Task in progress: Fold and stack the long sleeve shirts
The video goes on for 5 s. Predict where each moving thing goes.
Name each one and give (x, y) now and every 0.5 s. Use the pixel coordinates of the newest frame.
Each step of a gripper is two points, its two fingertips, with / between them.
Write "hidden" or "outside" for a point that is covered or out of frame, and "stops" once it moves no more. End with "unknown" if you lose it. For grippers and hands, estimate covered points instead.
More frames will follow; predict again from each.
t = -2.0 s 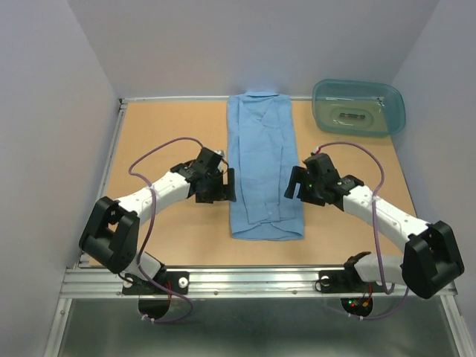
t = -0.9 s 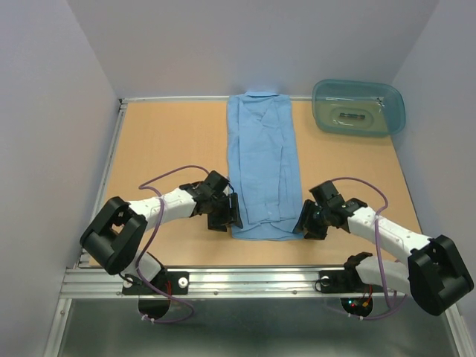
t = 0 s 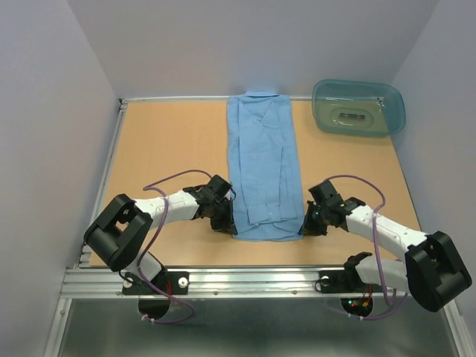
light blue long sleeve shirt: (264, 168) (261, 178) (259, 162) (259, 150) (257, 147) stops
robot's left gripper: (236, 233)/(236, 233) (230, 243)/(230, 243) (233, 201)/(233, 201) (232, 160)/(232, 160) (228, 156)/(228, 156) (226, 151)/(226, 151) (227, 150)/(227, 150) (226, 141)/(227, 141) (218, 141)/(232, 137) (228, 138)/(243, 136) (237, 167)/(250, 165)
robot's right gripper: (300, 233)/(300, 233) (300, 237)/(300, 237) (294, 194)/(294, 194) (292, 158)/(292, 158) (285, 147)/(285, 147) (285, 145)/(285, 145) (286, 146)/(287, 146) (287, 145)/(287, 145) (283, 136)/(299, 139) (276, 135)/(288, 140) (266, 166)/(273, 173)

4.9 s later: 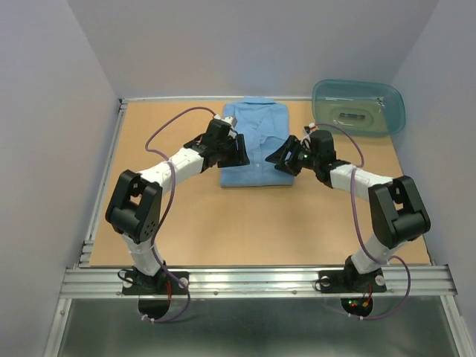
robot's left gripper: (236, 163)/(249, 162) (237, 172)/(249, 171) (239, 164)/(252, 165) (237, 180)/(250, 181) (237, 185)/(250, 185) (238, 185)/(251, 186) (237, 174)/(252, 175) (256, 151)/(270, 152) (258, 160)/(271, 162) (238, 126)/(252, 126) (232, 148)/(243, 147)
robot's right gripper: (266, 159)/(274, 166) (272, 175)/(278, 182) (275, 134)/(278, 135) (270, 149)/(270, 149) (262, 145)/(262, 145) (265, 138)/(265, 138) (278, 122)/(282, 124) (271, 157)/(274, 160) (278, 167)/(281, 170) (276, 130)/(280, 133) (275, 144)/(278, 147)

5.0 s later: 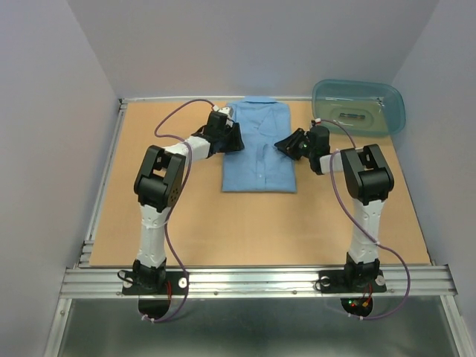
robot's left gripper: (232, 148)/(243, 147) (230, 135)/(241, 133) (253, 144)/(266, 145) (249, 150)/(261, 152) (247, 149)/(258, 150) (243, 153)/(253, 154) (243, 154)/(253, 154) (251, 145)/(262, 146) (231, 139)/(244, 138) (227, 157)/(237, 155) (225, 160)/(237, 157)
robot's right gripper: (276, 144)/(278, 147) (268, 129)/(271, 132) (264, 131)/(267, 134) (269, 137)/(272, 140) (267, 144)/(270, 147) (264, 144)/(265, 145) (257, 147)/(257, 148) (264, 133)/(269, 136) (270, 122)/(276, 125) (249, 146)/(253, 150) (275, 148)/(279, 152)

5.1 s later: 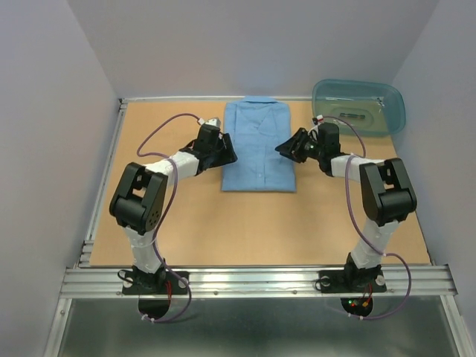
light blue long sleeve shirt: (258, 146) (258, 146) (259, 147) (258, 147) (258, 150) (259, 165) stops
robot's left gripper: (224, 161)/(237, 158) (237, 188)/(246, 185) (222, 189)/(233, 185) (216, 180)/(228, 175) (216, 178)/(224, 177) (193, 156)/(205, 153) (170, 157)/(191, 146) (176, 198)/(194, 185) (185, 203)/(201, 190) (195, 197)/(208, 183) (201, 192)/(212, 178)
robot's right gripper: (275, 149)/(279, 153) (275, 181)/(279, 184) (283, 184)/(288, 187) (284, 177)/(290, 177) (277, 194)/(281, 193) (225, 220)/(228, 218) (223, 208)/(234, 198) (225, 218)/(234, 207) (231, 208)/(231, 208) (224, 207)/(224, 207) (214, 195)/(214, 195)

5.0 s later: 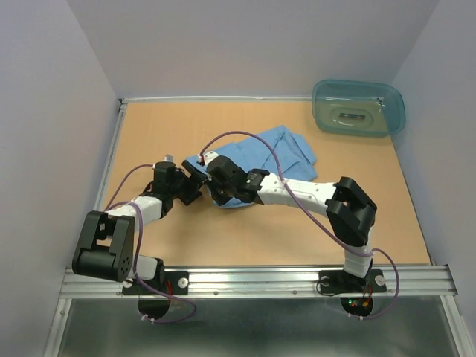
light blue long sleeve shirt: (257, 165) (257, 166) (242, 171) (240, 175) (235, 178) (238, 179) (244, 178) (246, 177) (253, 178) (257, 180) (259, 181)
robot's left gripper: (201, 192)/(212, 178) (208, 184)/(208, 184) (201, 178)/(201, 178) (197, 182)/(197, 182) (196, 173)/(196, 173) (206, 166)/(206, 166) (218, 164)/(218, 164) (223, 161)/(223, 161) (242, 166)/(242, 166) (260, 171)/(260, 171) (262, 175)/(262, 175)
robot's right gripper: (214, 195)/(214, 195) (213, 198)/(213, 198) (237, 177)/(241, 176) (243, 196)/(244, 196) (230, 207)/(230, 207) (214, 207)/(215, 207) (219, 204)/(224, 203) (249, 186)/(254, 186) (258, 190)/(261, 191) (257, 191)/(260, 192) (264, 181)/(273, 184)

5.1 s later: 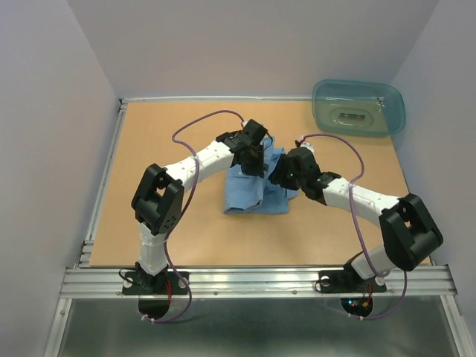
light blue long sleeve shirt: (259, 181) (260, 179) (261, 178) (262, 177) (262, 175) (262, 175) (262, 175) (264, 175) (263, 175) (264, 186) (263, 190)
robot's left gripper: (263, 176)/(263, 176) (268, 173)/(268, 173) (269, 171)/(269, 171) (272, 172)/(272, 172) (271, 162)/(284, 157) (256, 138)/(268, 132) (251, 150)/(262, 147) (257, 156)/(266, 154) (239, 152)/(246, 148) (226, 184)/(233, 178) (231, 146)/(247, 145)
robot's right gripper: (271, 176)/(281, 179) (281, 181)/(289, 184) (284, 198)/(287, 199) (282, 198)/(285, 199) (290, 192)/(297, 195) (278, 168)/(285, 169) (276, 187)/(280, 188) (282, 190)/(285, 191) (282, 190)/(285, 191) (284, 168)/(290, 170) (292, 169)/(300, 172)

